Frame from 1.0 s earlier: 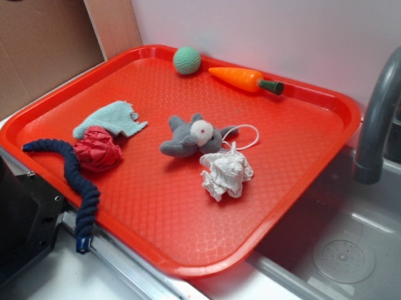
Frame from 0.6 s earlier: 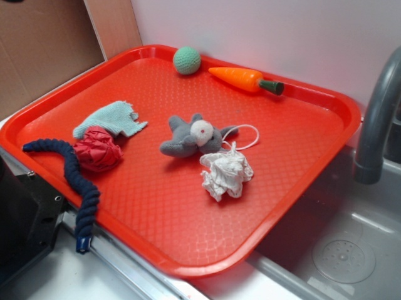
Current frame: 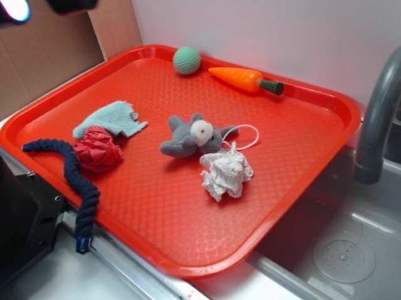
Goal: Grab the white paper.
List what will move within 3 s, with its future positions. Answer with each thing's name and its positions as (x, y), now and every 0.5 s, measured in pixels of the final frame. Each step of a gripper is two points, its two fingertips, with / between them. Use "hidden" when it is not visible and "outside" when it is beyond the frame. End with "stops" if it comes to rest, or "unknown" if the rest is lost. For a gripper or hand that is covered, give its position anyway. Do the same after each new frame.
crumpled white paper: (226, 172) (226, 172) (226, 172) (226, 172) (225, 176) (179, 106) (134, 37)
robot's right gripper: (31, 26)/(84, 12) (123, 69)/(184, 45) (176, 121)/(237, 110) (202, 164)/(262, 160) (216, 188)/(255, 189) (206, 174)/(231, 176) (163, 57)/(184, 60)

